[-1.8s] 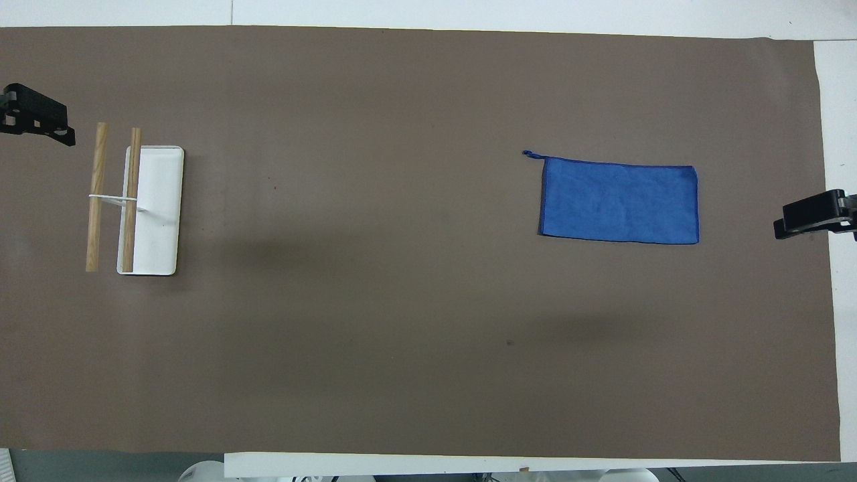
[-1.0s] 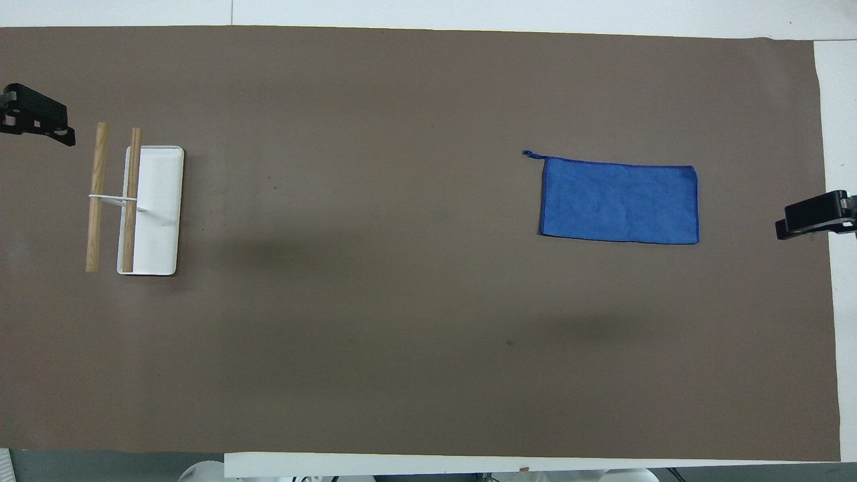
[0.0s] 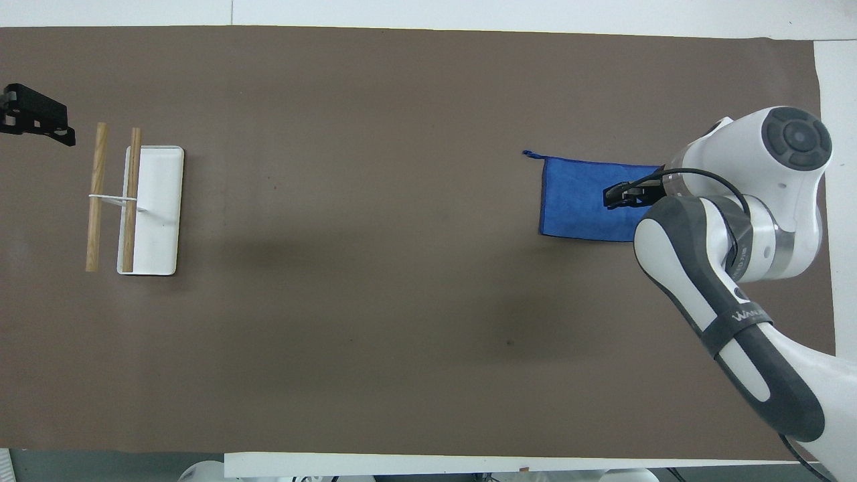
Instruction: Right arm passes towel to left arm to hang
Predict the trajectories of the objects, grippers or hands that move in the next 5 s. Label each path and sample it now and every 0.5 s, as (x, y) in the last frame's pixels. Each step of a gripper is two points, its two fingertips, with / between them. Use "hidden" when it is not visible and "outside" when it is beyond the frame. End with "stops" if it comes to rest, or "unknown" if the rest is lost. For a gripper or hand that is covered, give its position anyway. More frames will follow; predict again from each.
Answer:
blue towel: (619, 201) (619, 201) (619, 201) (619, 203) (583, 196) (485, 201) (385, 201) (309, 220) stops
robot's left gripper: (64, 139)/outside (64, 139)/outside (64, 139)/outside (64, 139)/outside (63, 139)/outside (64, 139)/outside (99, 142)/(25, 151) (220, 151)/(159, 179) (249, 174)/(195, 205) (275, 163)/(232, 204) (291, 167)/(256, 213)
robot's right gripper: (658, 204)/(608, 205) (643, 226)/(598, 228) (639, 231)/(601, 233) (624, 231)/(618, 231) (593, 215)/(591, 215) (489, 191)/(487, 189) (395, 183)/(394, 180) (320, 208)/(319, 205) stops

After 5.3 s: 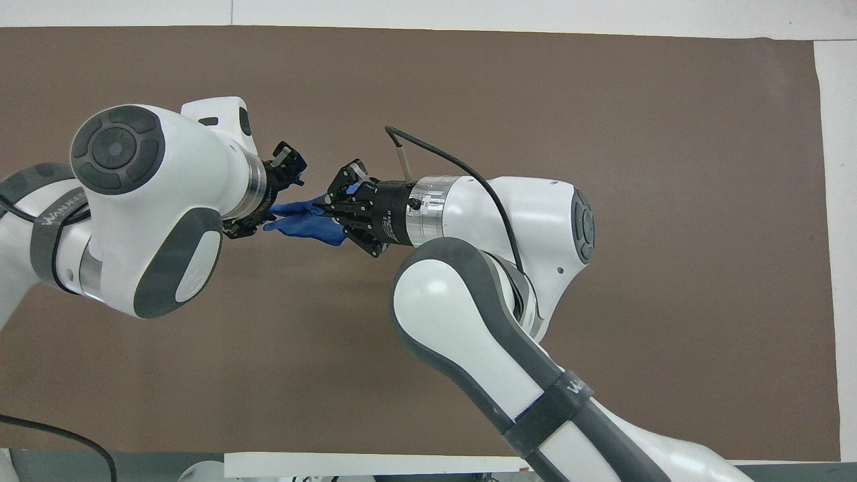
blue towel: (307, 222) (305, 221) (305, 221) (301, 227) (242, 188) (148, 172) (112, 150) (114, 154) (116, 157) (119, 158) (135, 155)
robot's left gripper: (293, 180)/(266, 215) (283, 194)/(275, 205) (276, 197)/(275, 199) (271, 192)/(270, 194) (186, 155)/(185, 156) (73, 128)/(72, 129) (26, 111)/(25, 112) (9, 119)/(8, 120) (5, 147)/(3, 147) (4, 162)/outside (5, 151)/outside
robot's right gripper: (318, 209)/(316, 206) (316, 210)/(315, 207) (316, 211)/(315, 206) (328, 223)/(312, 190) (431, 194)/(391, 159) (623, 165)/(571, 157) (800, 170)/(729, 160) outside/(812, 202) outside/(816, 209) stops

